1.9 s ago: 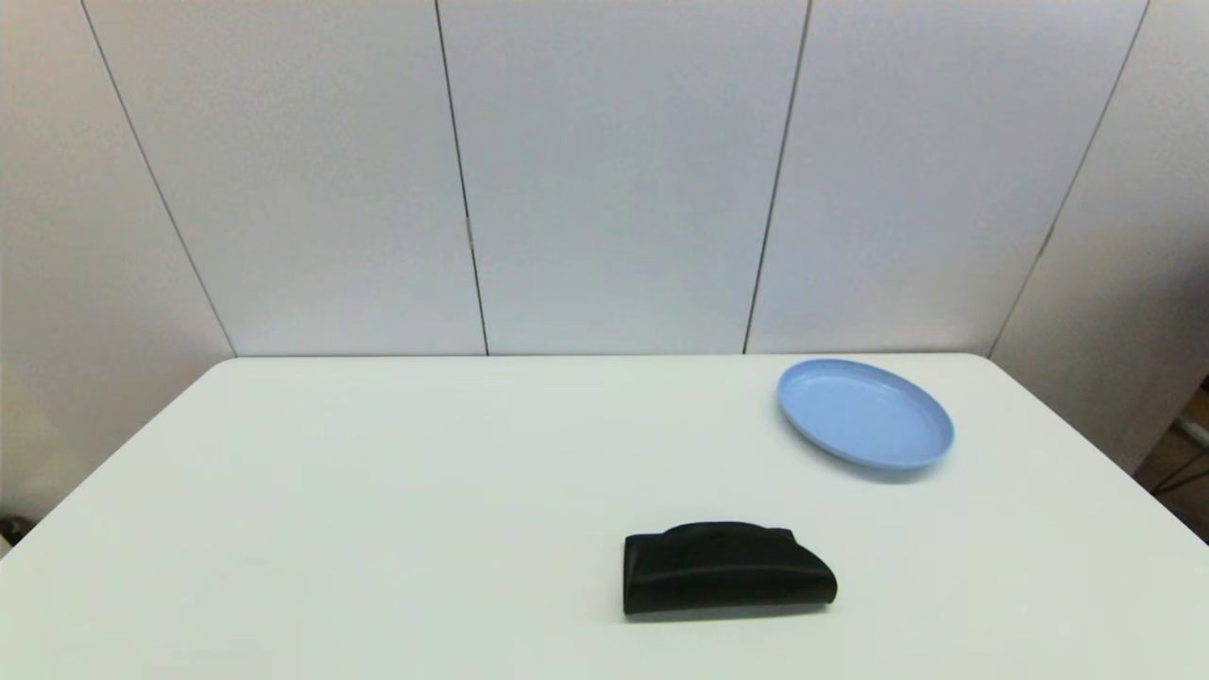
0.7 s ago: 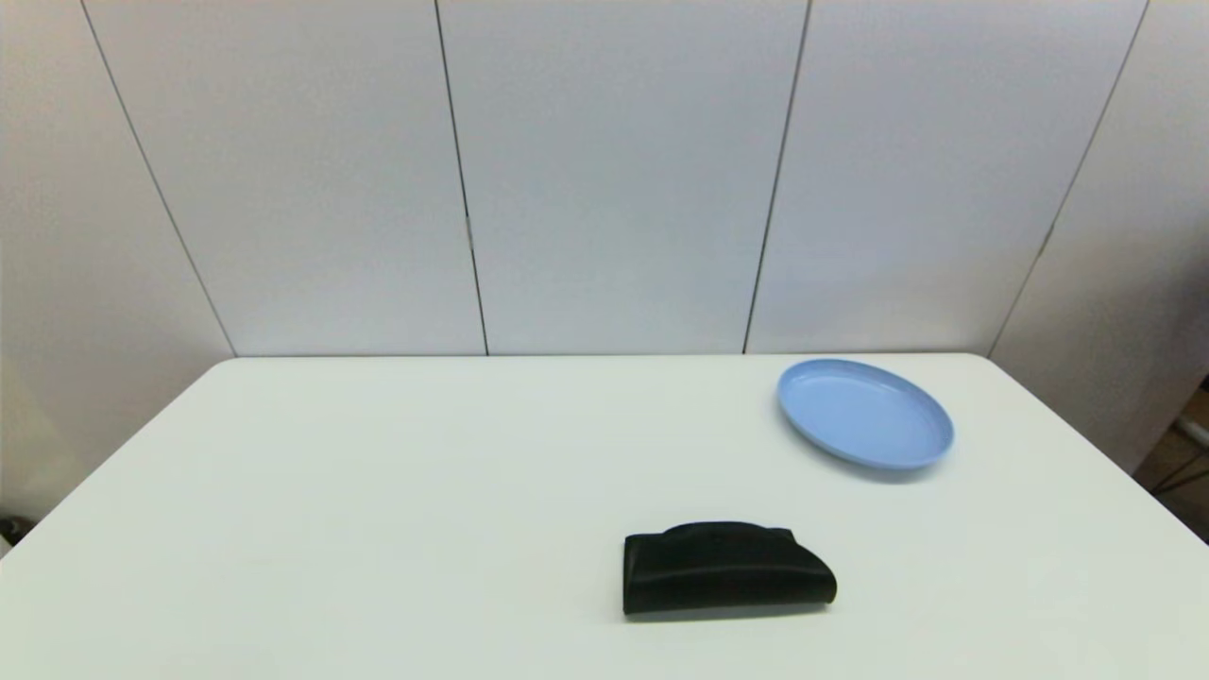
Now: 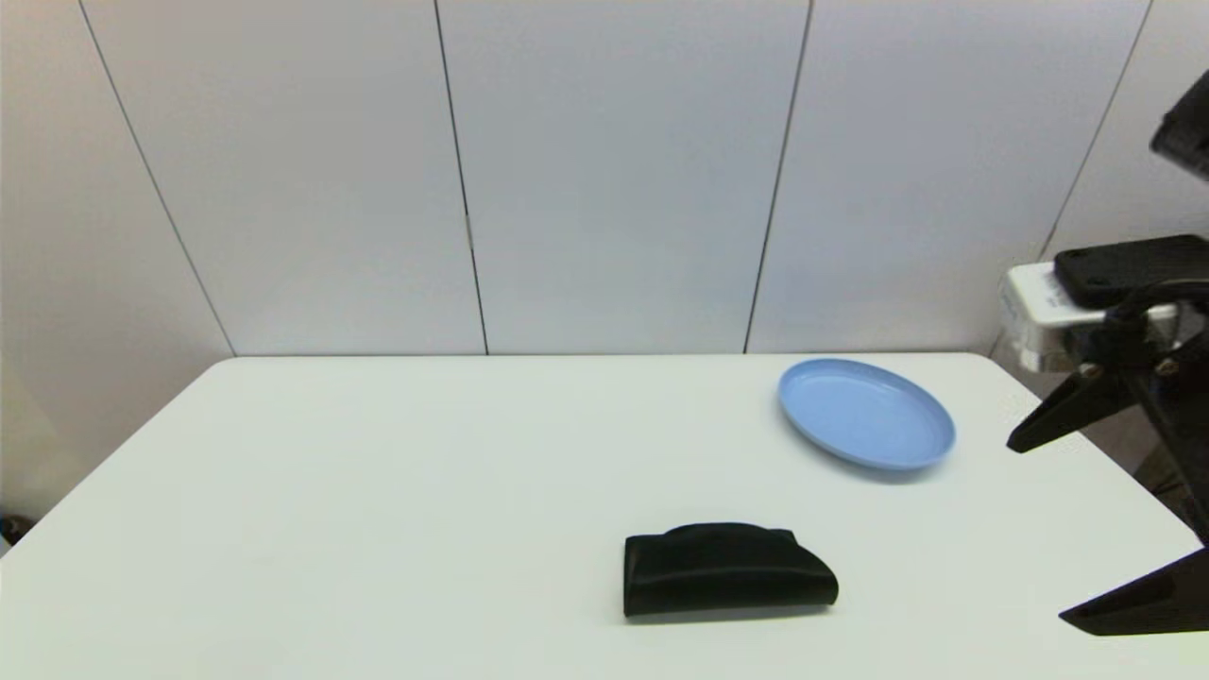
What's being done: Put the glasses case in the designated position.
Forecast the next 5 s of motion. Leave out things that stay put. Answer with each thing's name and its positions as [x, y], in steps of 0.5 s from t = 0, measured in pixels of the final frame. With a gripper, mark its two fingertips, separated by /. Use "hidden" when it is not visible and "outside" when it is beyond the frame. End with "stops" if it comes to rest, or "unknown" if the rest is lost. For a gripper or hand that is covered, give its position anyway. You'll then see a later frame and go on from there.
black glasses case: [727, 570] [727, 570] [727, 570] [727, 570] [729, 570] [733, 567] [737, 565] [723, 504] [697, 416] [720, 414] [755, 414]
robot's right gripper: [1071, 619]/[1011, 452] [877, 610]/[842, 466] [762, 615]/[745, 489] [748, 634]/[736, 517] [735, 618]/[728, 508] [736, 591]/[733, 518] [745, 577]/[743, 539] [736, 504]/[739, 488] [708, 423]/[720, 415] [723, 419]/[737, 417] [762, 412]/[775, 411]

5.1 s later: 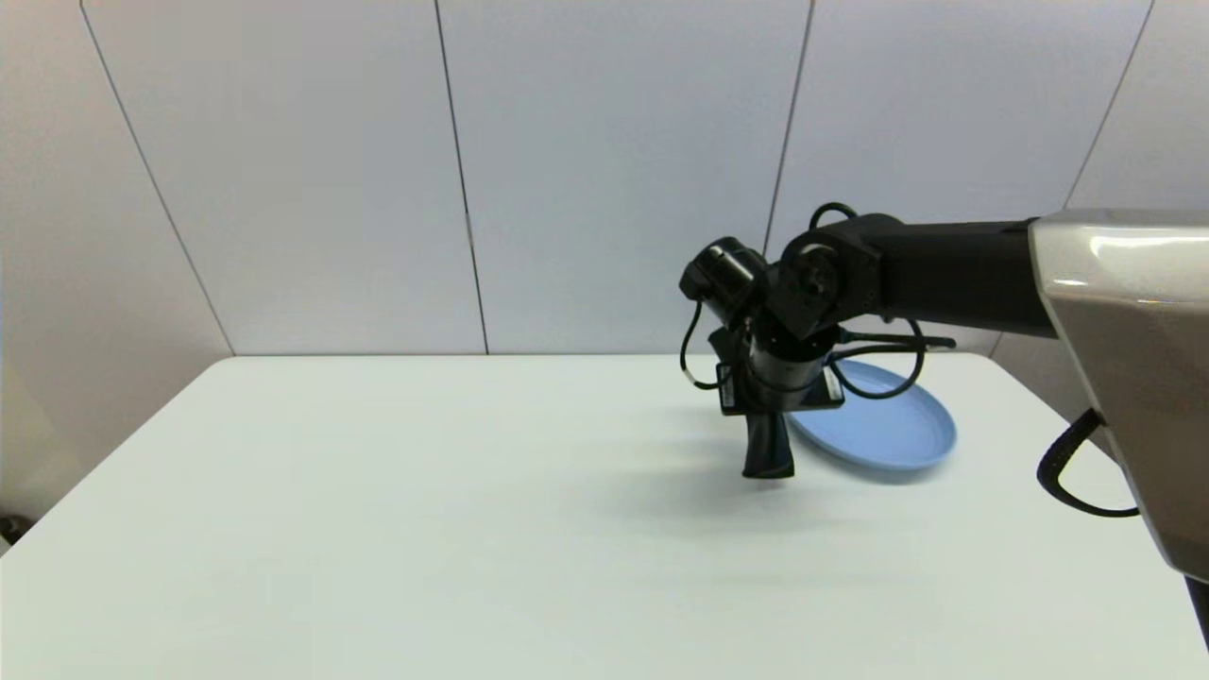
robot's right gripper: [765, 412]/[778, 410] [770, 410]/[792, 408] [750, 408]/[813, 401] [831, 424]/[921, 393] [1040, 417]/[1175, 386] outside outside outside outside outside outside

